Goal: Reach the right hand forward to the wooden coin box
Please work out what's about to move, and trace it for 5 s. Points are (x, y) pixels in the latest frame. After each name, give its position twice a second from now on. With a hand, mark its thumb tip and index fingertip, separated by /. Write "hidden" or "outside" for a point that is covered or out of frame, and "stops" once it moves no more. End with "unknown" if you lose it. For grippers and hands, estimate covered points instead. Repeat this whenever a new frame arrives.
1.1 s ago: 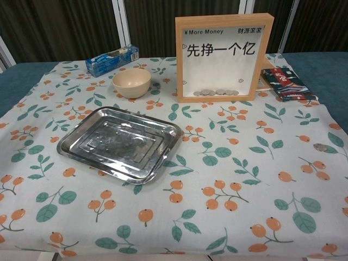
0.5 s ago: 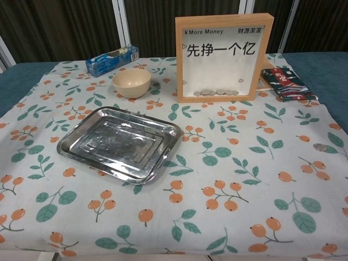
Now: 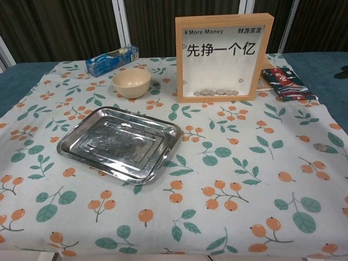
right robot hand: (347, 124)/(334, 77) (339, 151)/(319, 112) (335, 158)/(321, 128) (327, 153)/(319, 134) (327, 154)/(322, 140) (325, 153)/(319, 141) (324, 152)/(317, 143) (323, 152)/(317, 144) (321, 151)/(316, 145) (320, 151)/(315, 142) (319, 149)/(315, 140)

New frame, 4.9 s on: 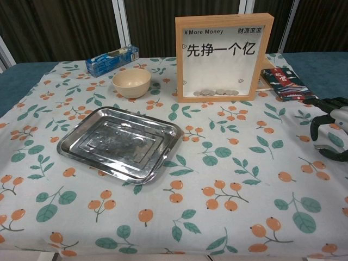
silver coin: (321, 147) (320, 146) (320, 142) (323, 106) (319, 21) hidden hidden (235, 2) (231, 7) (230, 12) (225, 46)
right robot hand: (319, 150)/(314, 140) (320, 146)/(318, 140) (321, 139)/(323, 137) (324, 105)/(326, 102) (322, 18)/(326, 13) outside outside (238, 2)/(236, 1) (232, 7)/(233, 3) (232, 12)/(232, 8) (237, 18)/(233, 14)

